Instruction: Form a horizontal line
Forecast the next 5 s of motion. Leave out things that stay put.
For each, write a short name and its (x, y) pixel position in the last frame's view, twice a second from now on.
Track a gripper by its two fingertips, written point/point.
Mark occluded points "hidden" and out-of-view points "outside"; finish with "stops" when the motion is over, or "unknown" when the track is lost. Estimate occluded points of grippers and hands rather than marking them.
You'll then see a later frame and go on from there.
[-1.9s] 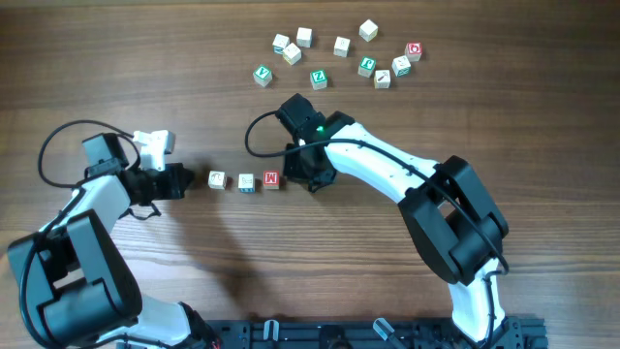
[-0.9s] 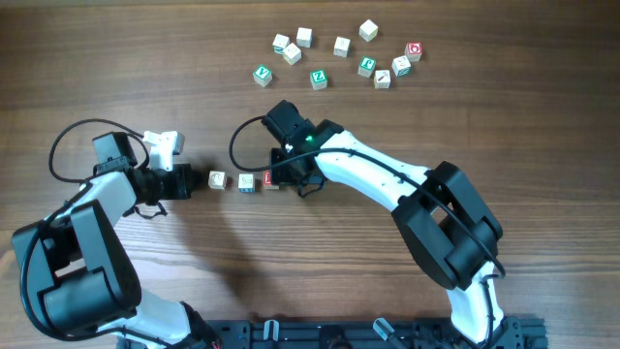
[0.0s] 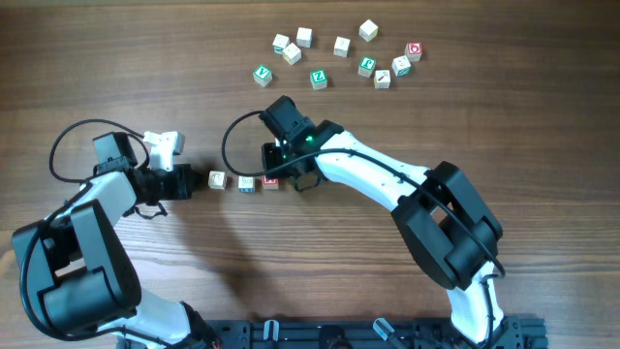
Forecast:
cream picture block: (217, 180) (217, 180) (217, 180) (217, 180) (218, 180) (220, 180) (223, 180) (227, 180) stops
robot's left gripper: (202, 177)/(202, 177) (202, 177)/(202, 177) (202, 177)/(202, 177) (204, 177)/(204, 177) (206, 178)/(206, 178) (207, 178)/(207, 178) (217, 178)/(217, 178) (220, 179)/(220, 179) (225, 179)/(225, 179) (224, 180)/(224, 180) (218, 175)/(218, 175)
robot's right gripper: (275, 167)/(275, 167) (272, 167)/(273, 166) (269, 169)/(270, 169) (304, 166)/(304, 166) (290, 180)/(290, 180) (281, 185)/(281, 185) (281, 184)/(282, 184) (276, 182)/(277, 182) (272, 181)/(274, 181) (277, 180)/(278, 180) (282, 163)/(283, 163)

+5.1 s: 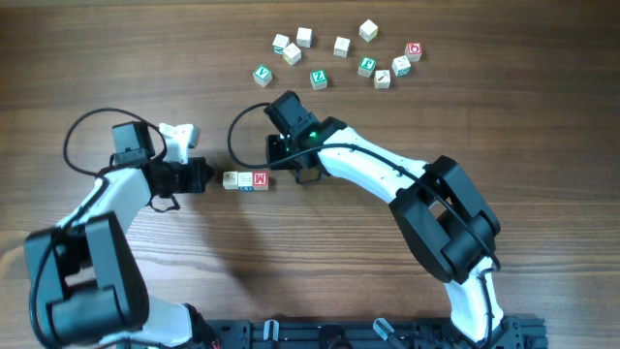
robot's left gripper: (214, 172)/(214, 172) (212, 144)/(212, 144) (234, 146)/(234, 146) (233, 160)/(233, 160) (234, 163)/(235, 163) (235, 160)/(235, 160) (198, 152)/(198, 152) (193, 156)/(193, 156) stops
robot's right gripper: (279, 156)/(279, 156) (296, 148)/(297, 148) (326, 133)/(327, 134) (326, 134)/(327, 134) (326, 134)/(327, 134) (326, 134)/(327, 134) (323, 155)/(323, 155) (286, 179)/(286, 179) (276, 184)/(276, 184) (274, 185)/(274, 185) (271, 187)/(272, 187)

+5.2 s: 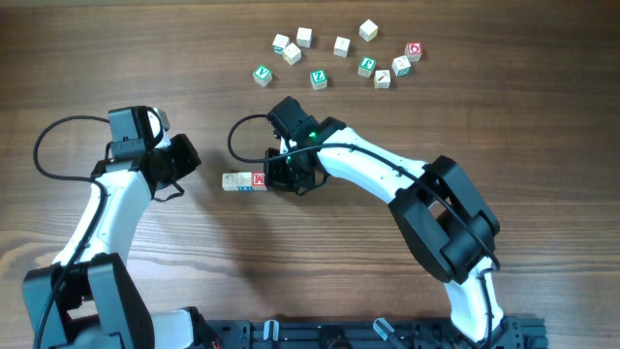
robot's left gripper: (193, 156)/(193, 156) (193, 156)/(193, 156) (193, 156)/(193, 156) (193, 156)/(193, 156) (193, 156)/(193, 156) (193, 156)/(193, 156) (193, 156)/(193, 156) (206, 139)/(206, 139) (201, 198)/(201, 198) (196, 225)/(223, 234) (186, 230)/(239, 246)
robot's right gripper: (271, 187)/(271, 187) (269, 187)/(269, 187) (271, 190)/(271, 190) (270, 187)/(271, 187) (270, 186)/(270, 186) (269, 186)/(270, 186) (284, 185)/(284, 185) (394, 131)/(394, 131) (511, 175)/(511, 176) (586, 243)/(587, 244) (575, 215)/(602, 266)

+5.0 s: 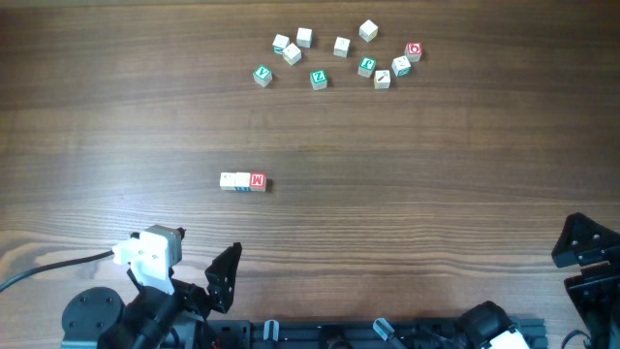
robot's left gripper: (186, 230)/(239, 246) (186, 230)/(239, 246) (186, 231)/(239, 246) (186, 231)/(239, 246) (186, 231)/(239, 246) (186, 231)/(239, 246) (186, 231)/(239, 246) (187, 214)/(240, 229) (195, 180)/(246, 201) (174, 181)/(227, 188) (172, 182)/(225, 188)
robot's right gripper: (575, 215)/(602, 266) (590, 215)/(613, 271) (562, 170)/(595, 191) (516, 161)/(550, 173) (494, 169)/(531, 188) (473, 174)/(524, 182) stops

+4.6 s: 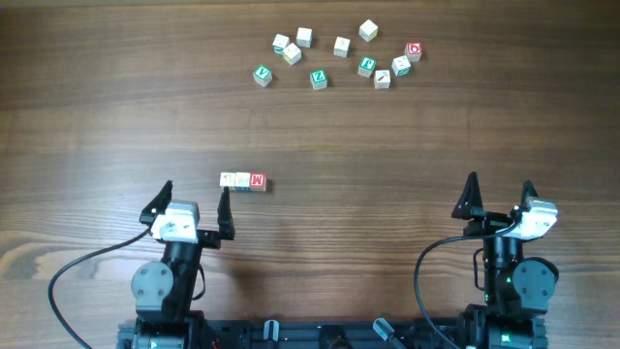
robot's right gripper: (473, 174)/(525, 182) (473, 174)/(525, 182) (473, 174)/(525, 182) (464, 175)/(515, 179) (451, 178)/(507, 176) stops

